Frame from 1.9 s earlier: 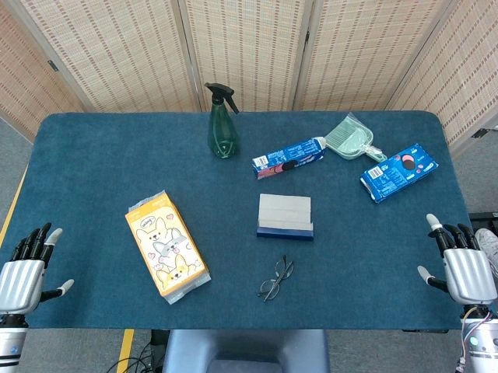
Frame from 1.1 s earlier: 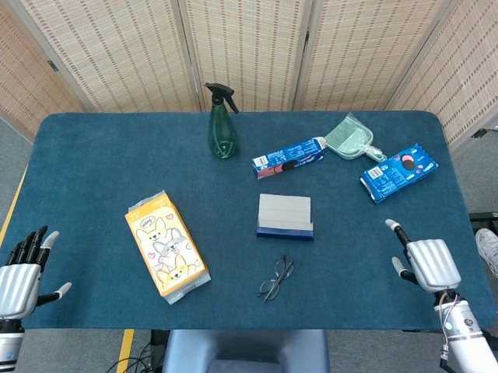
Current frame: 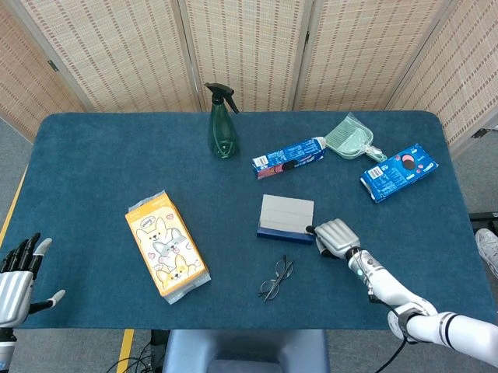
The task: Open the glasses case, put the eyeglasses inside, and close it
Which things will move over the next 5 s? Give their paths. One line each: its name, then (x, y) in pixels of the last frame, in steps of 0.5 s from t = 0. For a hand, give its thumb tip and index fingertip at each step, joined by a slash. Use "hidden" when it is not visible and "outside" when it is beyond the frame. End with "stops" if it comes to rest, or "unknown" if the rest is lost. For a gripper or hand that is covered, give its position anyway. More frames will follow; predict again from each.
blue folding glasses case: (286, 218) (293, 229) (293, 229) (311, 228) (332, 232) (331, 232) (324, 231) (303, 227) (291, 224) stops
left robot hand: (63, 291)/(50, 239) (68, 292)/(55, 239) (58, 298)/(42, 246) (55, 300)/(39, 248) (60, 298)/(45, 246) (61, 302)/(47, 249) (58, 303)/(42, 251) stops
right robot hand: (317, 239)/(309, 231) (320, 239)/(311, 232) (274, 250)/(263, 246) (288, 230)/(278, 223) (316, 221)/(304, 210) (328, 243)/(309, 220) (302, 233)/(285, 213) (276, 216)/(261, 195) (268, 216)/(252, 195) (272, 246)/(255, 228) (273, 276)/(259, 261)

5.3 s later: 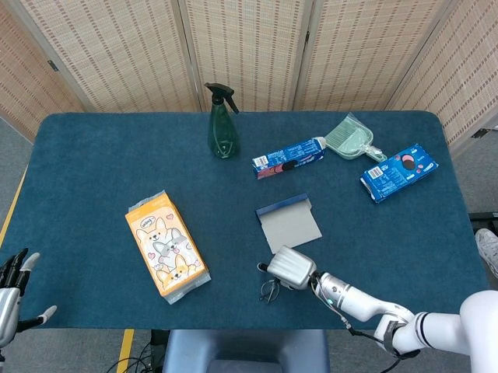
thin black-framed eyeglasses: (274, 279) (274, 279) (274, 280) (283, 262) (291, 237) (293, 230) (293, 231) (287, 219) (285, 210) stops
right robot hand: (272, 280)/(259, 267) (271, 278)/(263, 272) (270, 279)/(262, 272) (280, 259)/(271, 250) (291, 234)/(282, 222) (295, 227)/(279, 205) (289, 231)/(267, 201) (278, 221)/(258, 189) (275, 211)/(256, 178) (284, 218)/(261, 182) (304, 234)/(282, 199)

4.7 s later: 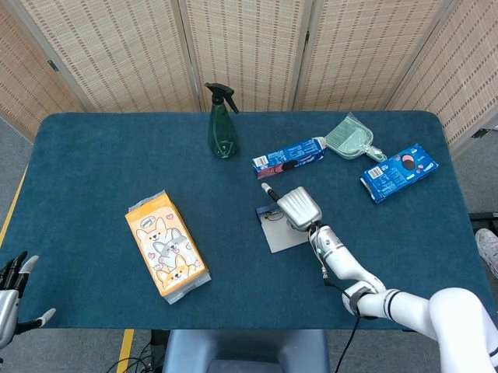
blue folding glasses case: (289, 223) (289, 223) (289, 223) (289, 223) (281, 217) (279, 212) (282, 219) (286, 231) (283, 235) (277, 233) (276, 231)
thin black-framed eyeglasses: (286, 211) (286, 211) (286, 211) (286, 211) (279, 207) (279, 207) (282, 216) (285, 228) hidden hidden hidden
right robot hand: (288, 221)/(263, 185) (315, 242)/(295, 208) (317, 242)/(299, 211) (314, 242)/(293, 210) (307, 235)/(286, 206) (292, 229)/(280, 212) (296, 233)/(286, 219) (298, 238)/(288, 225) (289, 239)/(277, 224) (279, 236)/(265, 220) (278, 233)/(262, 213)

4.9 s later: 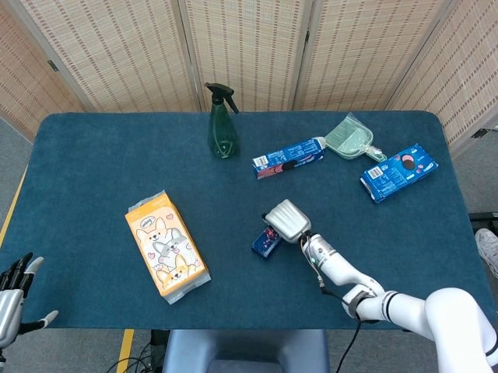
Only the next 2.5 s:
left robot hand: (57, 312)/(42, 258) (58, 311)/(44, 257) (60, 311)/(47, 257) (56, 312)/(42, 259) (58, 311)/(44, 257) (65, 301)/(52, 249)
right robot hand: (278, 234)/(264, 217) (279, 228)/(255, 200) (288, 239)/(259, 207) (285, 239)/(267, 221) (286, 238)/(266, 217) (320, 231)/(296, 191)

